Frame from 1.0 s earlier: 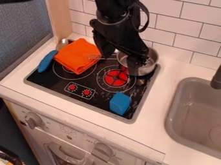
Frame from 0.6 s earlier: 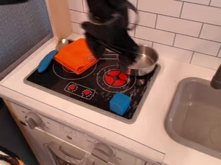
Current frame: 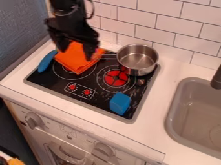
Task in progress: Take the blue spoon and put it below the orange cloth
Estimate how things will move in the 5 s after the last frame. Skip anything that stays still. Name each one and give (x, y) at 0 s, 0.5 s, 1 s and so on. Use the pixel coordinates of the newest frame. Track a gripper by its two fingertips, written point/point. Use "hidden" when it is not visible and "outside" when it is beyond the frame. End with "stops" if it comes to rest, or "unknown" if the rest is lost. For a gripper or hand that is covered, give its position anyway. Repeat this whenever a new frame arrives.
blue-handled metal spoon: (52, 56) (52, 56) (52, 56) (52, 56) (52, 56) (52, 55) (50, 51) (51, 41) (62, 39) (71, 45) (65, 54)
black robot gripper: (62, 52)/(89, 60) (51, 51)/(74, 57) (42, 56)/(64, 62) (36, 62)/(57, 65) (36, 65)/(53, 69) (38, 64)/(51, 66) (36, 59)/(49, 63) (37, 51)/(51, 55) (50, 54)/(66, 55) (65, 63)/(82, 60) (69, 71)/(83, 63)

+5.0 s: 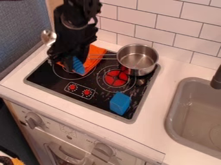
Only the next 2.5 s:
blue-handled metal spoon: (65, 54) (65, 66) (69, 78) (70, 80) stops
black robot gripper: (69, 71)/(83, 63) (70, 82)/(82, 73) (75, 92)/(85, 82) (72, 97)/(87, 83) (70, 96)/(89, 81) (70, 72)/(93, 59)

